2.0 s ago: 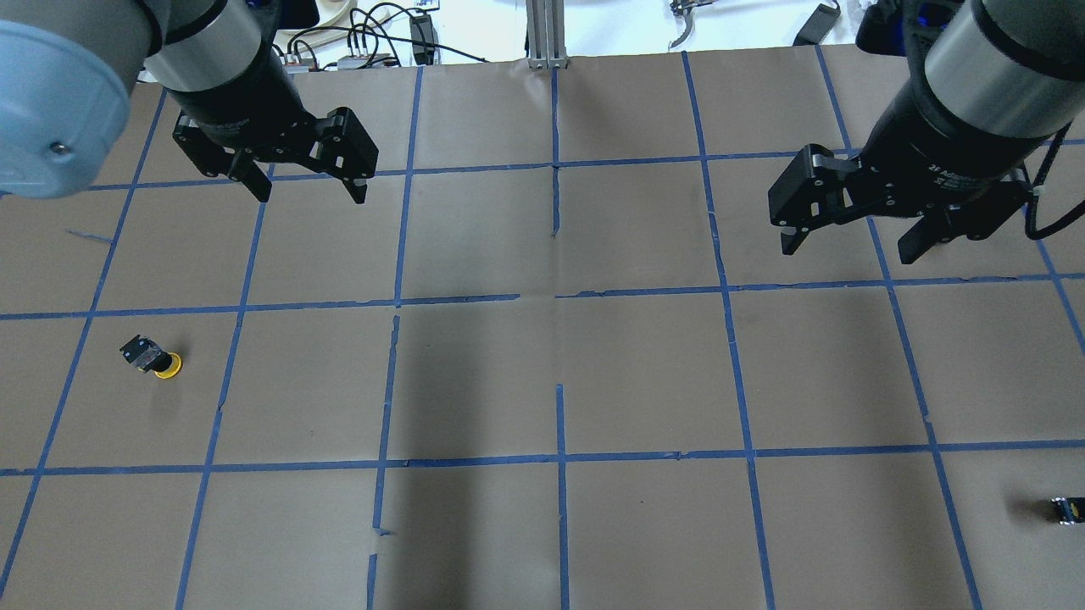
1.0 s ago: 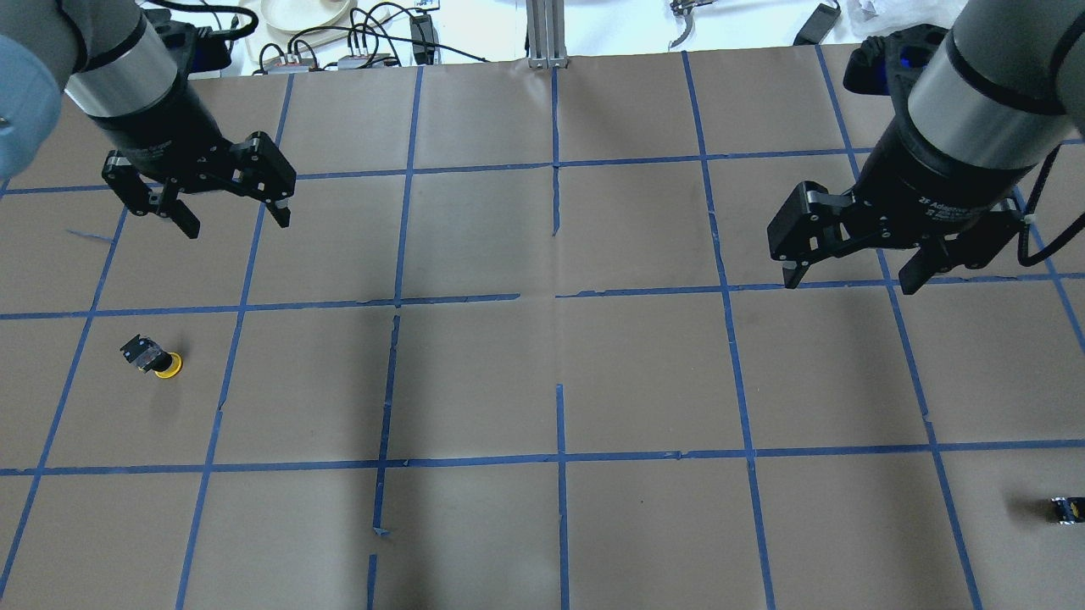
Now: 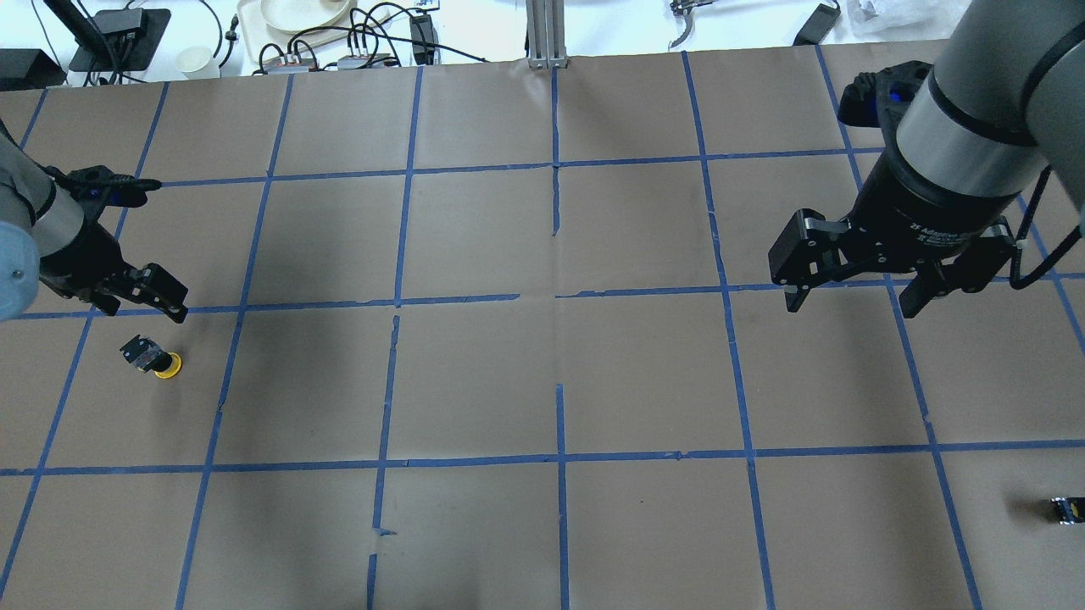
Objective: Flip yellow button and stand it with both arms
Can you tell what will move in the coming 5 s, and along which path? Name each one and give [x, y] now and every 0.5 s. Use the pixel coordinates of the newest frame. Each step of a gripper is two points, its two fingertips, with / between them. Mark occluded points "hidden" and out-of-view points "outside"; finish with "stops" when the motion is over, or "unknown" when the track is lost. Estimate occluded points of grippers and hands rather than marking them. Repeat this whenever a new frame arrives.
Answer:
yellow push button with black body: [151, 358] [151, 358] [151, 358] [151, 358] [169, 357] [290, 317] [414, 270] [524, 219] [598, 176] [637, 153] [647, 150]
robot's left gripper: [118, 310]/[181, 316] [130, 329]/[166, 363] [138, 319]/[155, 362] [141, 330]/[151, 360] [159, 339]/[164, 356] [278, 300]/[283, 316] [407, 260]/[411, 272] [515, 210]/[517, 220] [577, 176]/[576, 186] [616, 145]/[614, 157] [636, 141]/[633, 153]
robot's right gripper: [796, 303]/[902, 309] [796, 308]/[902, 313] [796, 309]/[901, 315] [796, 306]/[901, 312] [795, 304]/[900, 310] [787, 294]/[891, 311] [774, 241]/[863, 292] [743, 169]/[805, 247] [708, 103]/[750, 190] [678, 94]/[717, 184] [645, 88]/[688, 182]

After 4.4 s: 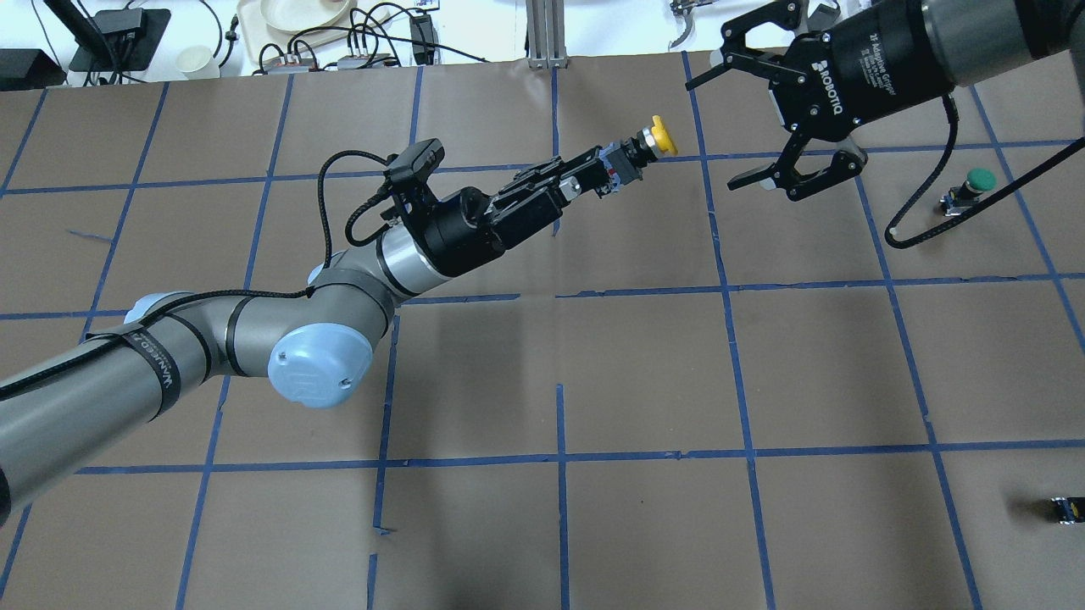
yellow push button with black body: [634, 154] [644, 151] [655, 148] [663, 146] [663, 145] [665, 134] [672, 125] [731, 134] [828, 197] [908, 247] [975, 285]
robot's left gripper: [608, 155]/[606, 167] [633, 139]/[630, 152] [636, 141]/[634, 153] [636, 146]/[634, 158] [636, 145]/[634, 157] [637, 142]/[634, 155] [634, 130]/[623, 155] [607, 118]/[614, 133] [530, 90]/[577, 82] [369, 132]/[445, 128] [243, 186]/[334, 182]
robot's right gripper: [690, 92]/[729, 182] [651, 94]/[693, 186] [648, 86]/[687, 176] [662, 99]/[698, 173] [661, 113]/[686, 166] [661, 114]/[679, 155] [671, 95]/[691, 136] [731, 108]/[754, 144] [818, 170]/[851, 191] [909, 235]/[945, 244] [1004, 283]/[1039, 290]

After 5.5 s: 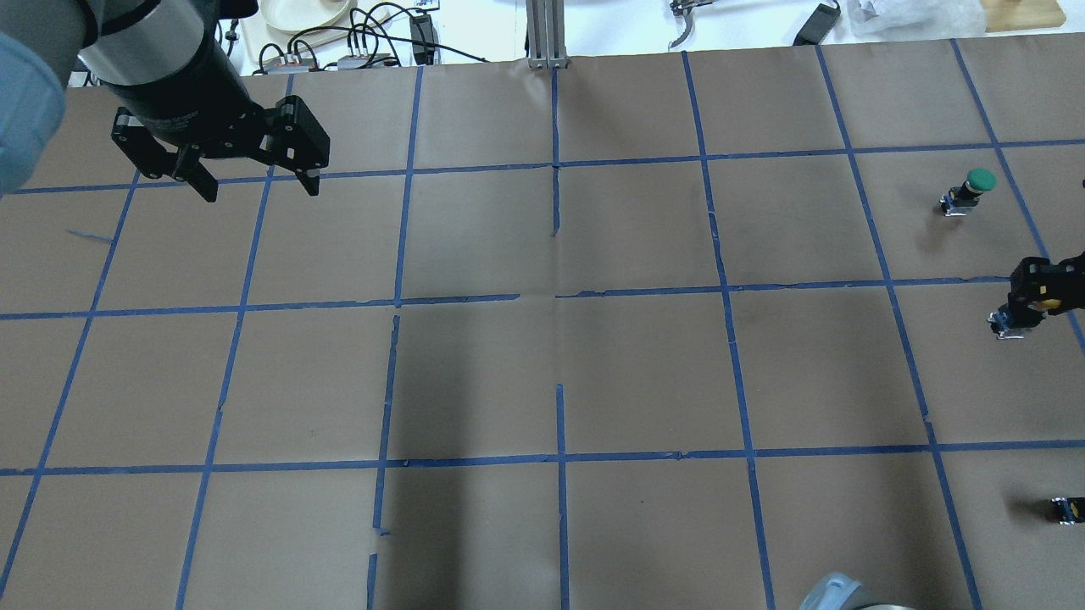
robot's right gripper: [1019, 302]/[1053, 307] [1018, 316]/[1051, 322] [1025, 320]/[1057, 326] [1026, 323]/[1057, 330] [1024, 323]/[1055, 330] [1021, 323]/[1056, 330] [1017, 315]/outside [1051, 299]/outside [990, 283]/outside [865, 270]/[973, 284] [828, 252]/[931, 260]

